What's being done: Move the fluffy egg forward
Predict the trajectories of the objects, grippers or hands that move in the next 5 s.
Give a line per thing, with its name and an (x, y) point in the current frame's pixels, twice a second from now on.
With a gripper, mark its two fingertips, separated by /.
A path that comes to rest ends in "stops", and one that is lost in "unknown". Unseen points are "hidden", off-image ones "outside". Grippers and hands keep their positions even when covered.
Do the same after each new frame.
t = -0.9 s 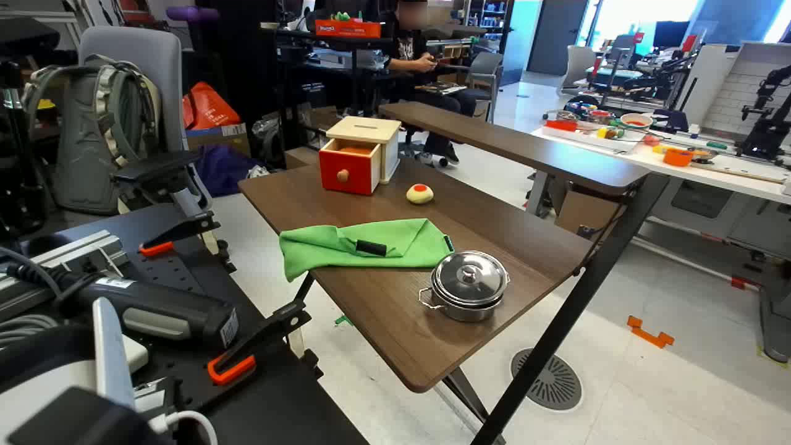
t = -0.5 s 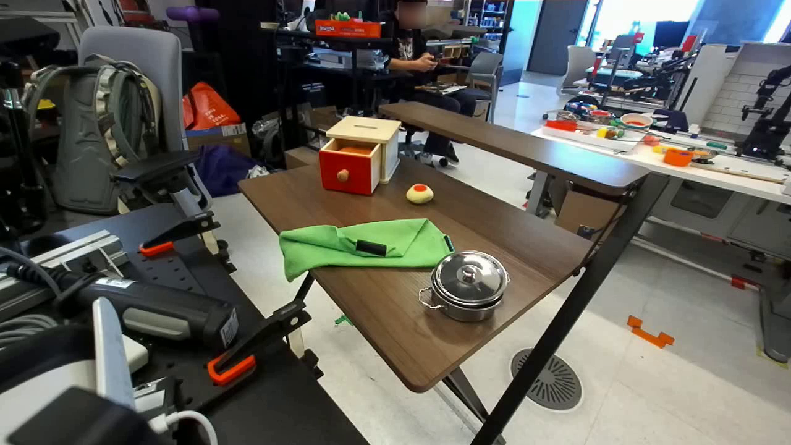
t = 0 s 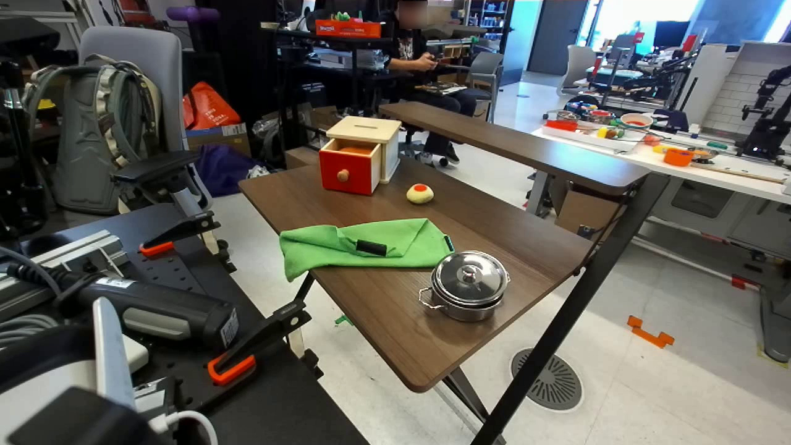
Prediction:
fluffy yellow egg with red top: (420, 194) (420, 194) (420, 194) (420, 194) (420, 194) (420, 194) (420, 194) (405, 183) (379, 165) (344, 154) (281, 166)
gripper: outside (311, 65)/(306, 44) (382, 140)/(381, 117) (422, 175)/(424, 153) (430, 184)/(433, 163) (425, 196)/(426, 178) (419, 198)/(419, 190) (419, 188)/(419, 186) (398, 159)/(398, 157) (345, 152)/(345, 150) (276, 167)/(276, 166)

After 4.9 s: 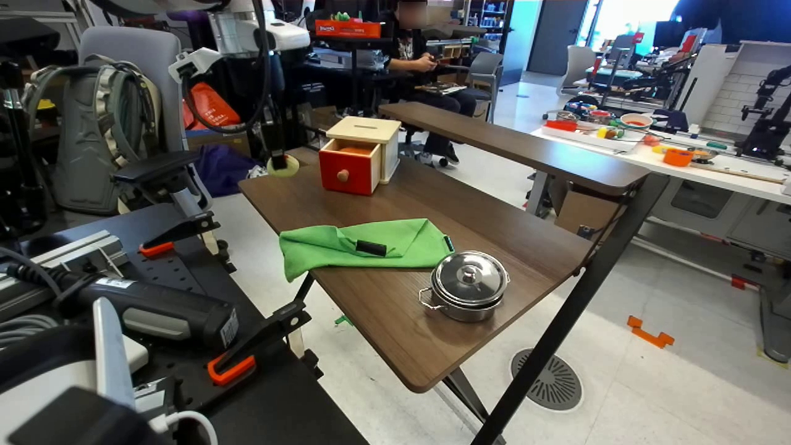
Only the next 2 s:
fluffy yellow egg with red top: (283, 166) (269, 169) (284, 184) (295, 200) (295, 200)
gripper: (283, 166)/(282, 164) (267, 169)/(266, 167) (284, 185)/(283, 183) (297, 203)/(293, 196) (293, 187)/(283, 170)

